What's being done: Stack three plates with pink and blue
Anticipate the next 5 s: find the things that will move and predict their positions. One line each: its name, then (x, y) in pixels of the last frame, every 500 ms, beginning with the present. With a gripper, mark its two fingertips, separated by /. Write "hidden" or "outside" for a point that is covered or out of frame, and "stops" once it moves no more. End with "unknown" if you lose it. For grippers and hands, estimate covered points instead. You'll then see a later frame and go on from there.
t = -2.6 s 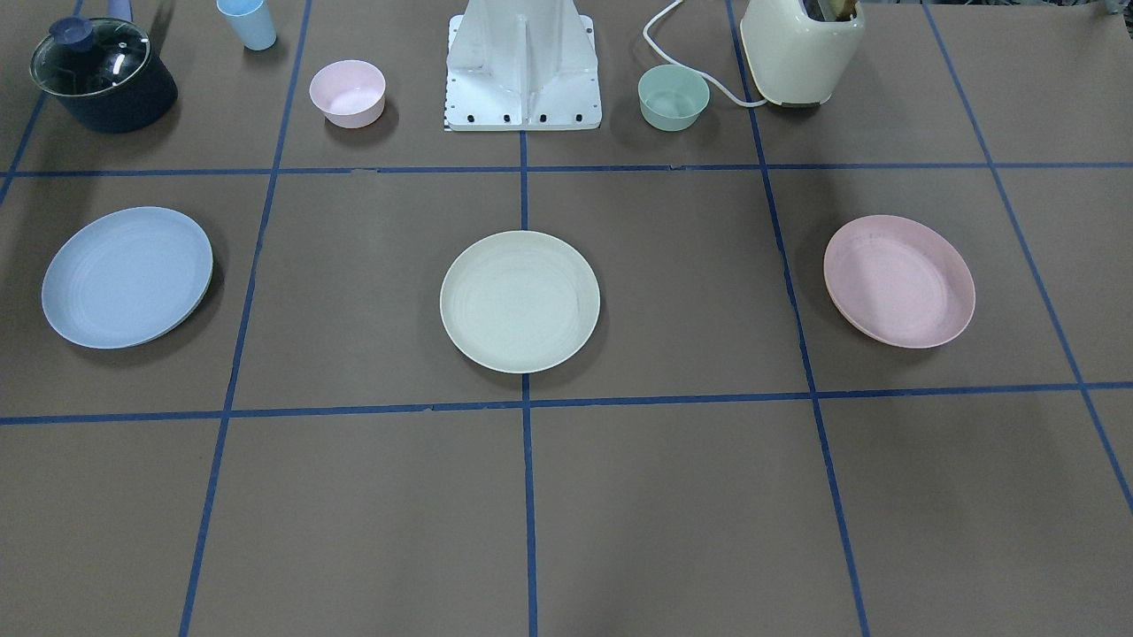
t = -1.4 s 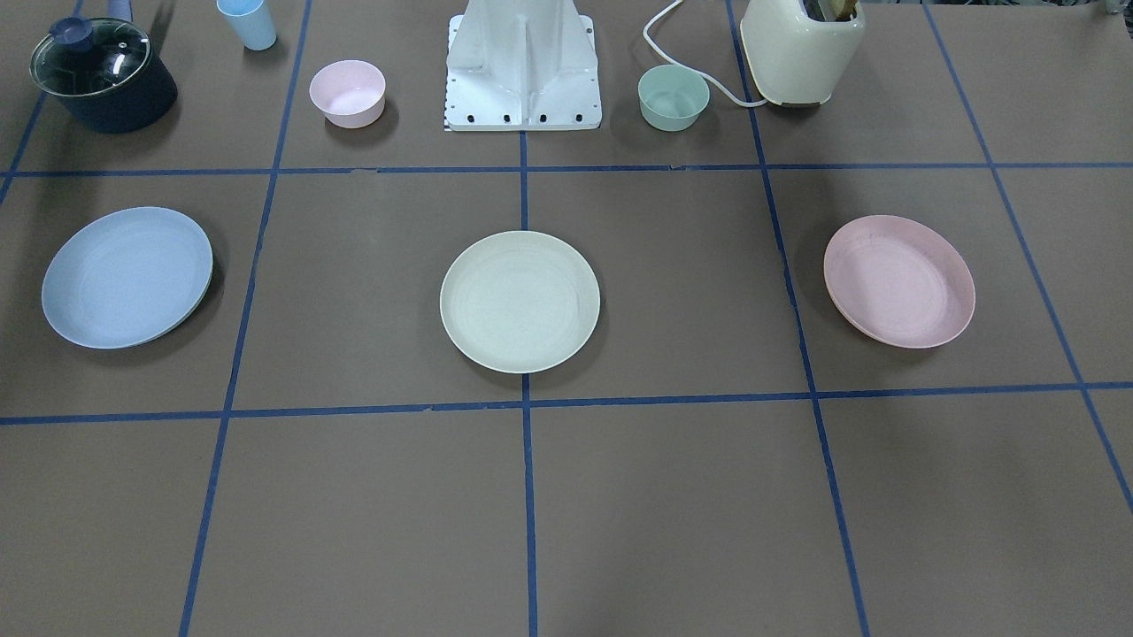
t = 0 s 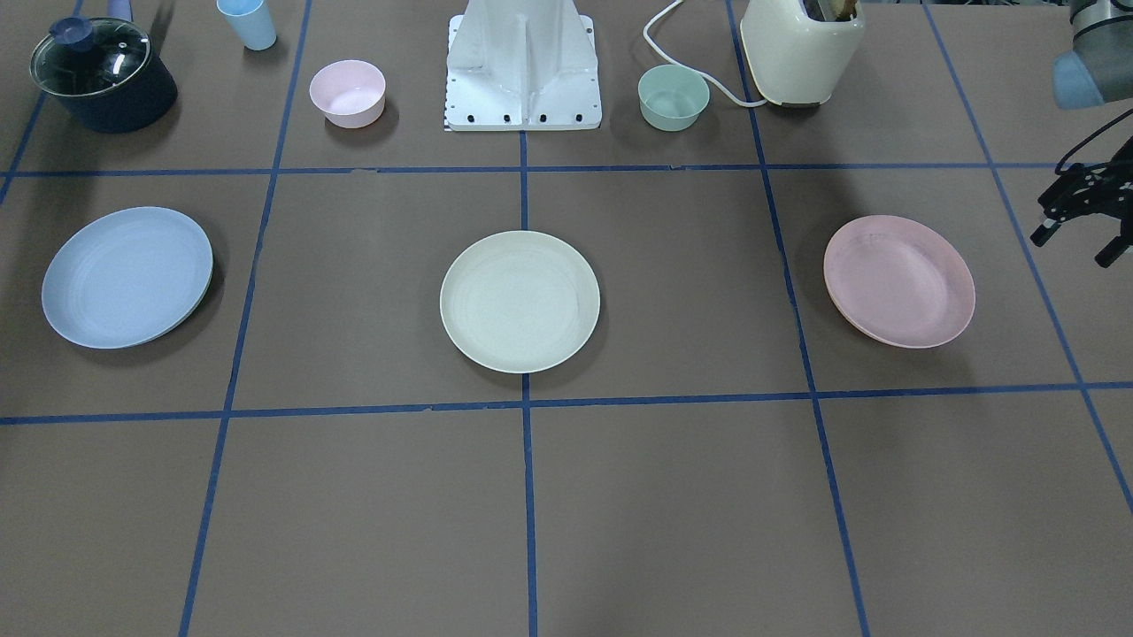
pink plate: (899, 281) (899, 281) (899, 281) (886, 273) (854, 255) (787, 232) (666, 231) (532, 250) (519, 271) (517, 283) (515, 296)
robot's left gripper: (1101, 264)/(1039, 243) (1025, 282)/(967, 266) (1000, 286)/(954, 275) (962, 284)/(944, 279) (928, 272)/(924, 270) (885, 248)/(882, 247) (727, 234)/(724, 233) (613, 261)/(611, 260) (589, 285)/(586, 284) (596, 294)/(582, 292) (664, 313)/(603, 298)

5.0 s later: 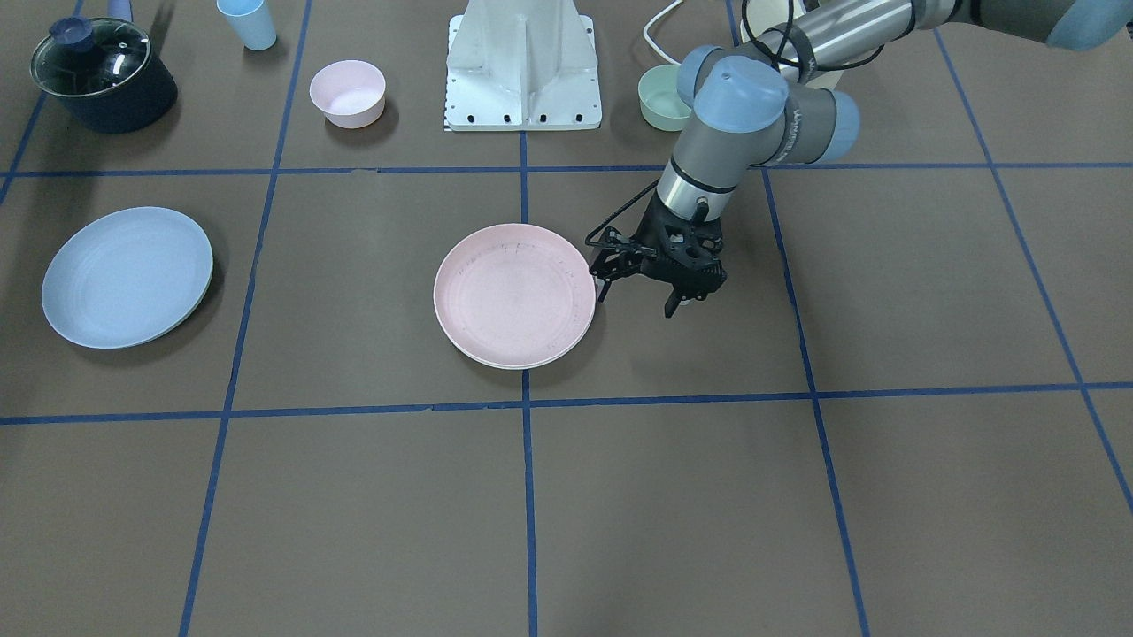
blue plate: (127, 276) (127, 276) (127, 276) (127, 276) (127, 276) (142, 277) (245, 282) (348, 288) (437, 292) (490, 293) (513, 294)
robot's left gripper: (664, 313)/(603, 298) (805, 319)/(738, 292) (989, 330)/(911, 293) (1008, 327)/(928, 290) stops
robot's right gripper: outside outside (12, 234)/outside (63, 259)/(14, 263) (99, 268)/(60, 271) (92, 270)/(86, 270) (121, 269)/(118, 270) (244, 283)/(242, 284) (392, 274)/(390, 274) (448, 266)/(444, 265) (461, 278)/(423, 275)

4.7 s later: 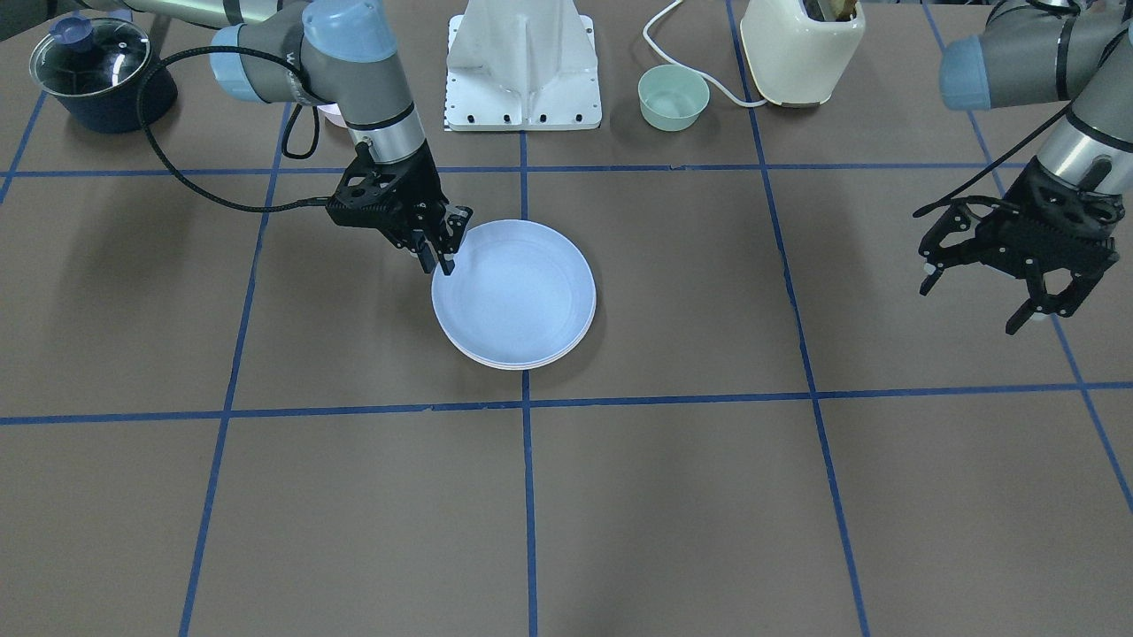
robot's left gripper: (1006, 328)/(926, 292) (1011, 326)/(932, 292) (1093, 313)/(1011, 288) outside outside outside outside outside stops
robot's right gripper: (454, 272)/(442, 271) (450, 284)/(393, 279) (311, 311)/(233, 307) (54, 311)/outside outside outside outside stops

